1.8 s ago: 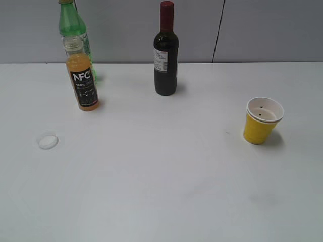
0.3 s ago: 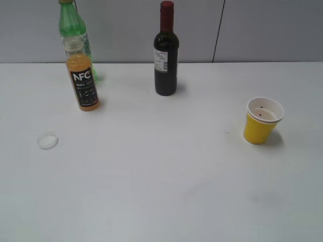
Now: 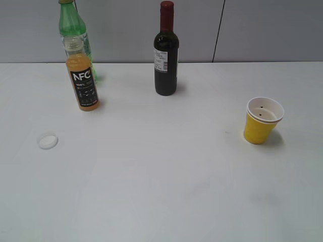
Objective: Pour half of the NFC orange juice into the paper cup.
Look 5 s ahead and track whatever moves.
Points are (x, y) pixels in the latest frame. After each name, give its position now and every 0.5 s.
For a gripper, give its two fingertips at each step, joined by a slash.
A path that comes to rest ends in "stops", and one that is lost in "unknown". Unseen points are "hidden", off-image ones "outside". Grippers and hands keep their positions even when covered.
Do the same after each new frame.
robot's right gripper: outside outside (295, 69)/outside (282, 122)/(318, 120) (253, 162)/(283, 160) (248, 149)/(278, 148) (253, 128)/(286, 128) (251, 128)/(283, 129) (250, 126)/(281, 126) (250, 140)/(280, 141) (245, 133)/(275, 135)

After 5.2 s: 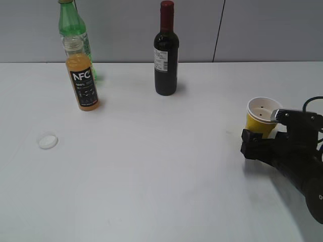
yellow paper cup: (262, 121) (262, 121) (264, 121) (263, 121) (230, 112) (183, 91) (150, 97) (142, 112) (134, 127) (128, 138) (129, 143)
robot's right gripper: (245, 134)/(274, 137) (241, 129)/(269, 133) (244, 128)/(266, 131) (243, 129)/(263, 129) (208, 126)/(225, 121) (160, 110)/(171, 98) (131, 119)/(138, 106) (112, 141)/(118, 126) (119, 154)/(123, 139) (121, 164)/(126, 142) (135, 172)/(139, 150)

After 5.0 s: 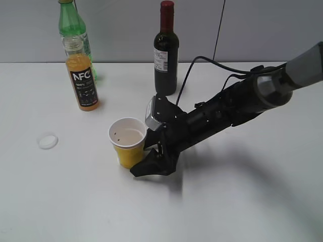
robot's right gripper: (135, 172)/(139, 150) (171, 152)/(176, 132) (196, 97)/(209, 76) (264, 52)/(291, 38) (299, 47)/outside outside outside outside outside outside outside

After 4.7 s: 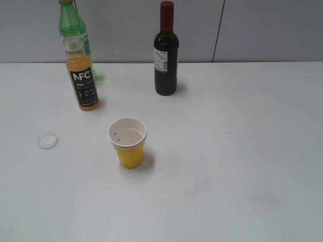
robot's left gripper: outside outside outside outside outside (8, 63)/(36, 69) (33, 55)/(54, 62) (50, 60)/(69, 68) (59, 67)/(78, 75) (76, 66)/(95, 75) (83, 72)/(102, 79)

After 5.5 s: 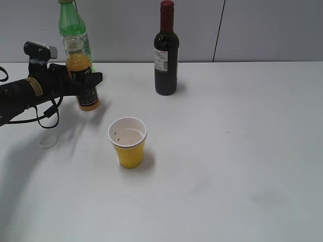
NFC orange juice bottle: (82, 75) (80, 74) (72, 76) (63, 78) (72, 87) (75, 99) (69, 104) (68, 102) (69, 97) (69, 93) (72, 91)
robot's left gripper: (81, 68)/(100, 74) (84, 68)/(98, 73) (87, 69)/(101, 75) (70, 73)/(85, 81) (80, 81)/(97, 94) (78, 84)/(95, 101) (71, 91)/(86, 110) (68, 85)/(81, 106) (73, 76)/(85, 98) (77, 77)/(88, 99) (82, 76)/(91, 99)

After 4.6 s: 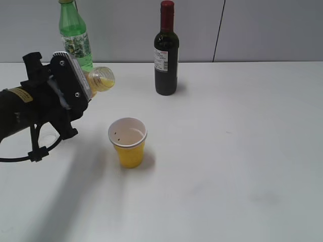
NFC orange juice bottle: (69, 92) (72, 91) (75, 90) (76, 88) (77, 85) (79, 81) stops
robot's left gripper: (75, 74)/(86, 97) (83, 78)/(91, 101) (82, 77)/(90, 100) (82, 72)/(88, 95) (85, 68)/(90, 92) (85, 65)/(90, 89) (84, 62)/(90, 85) stops

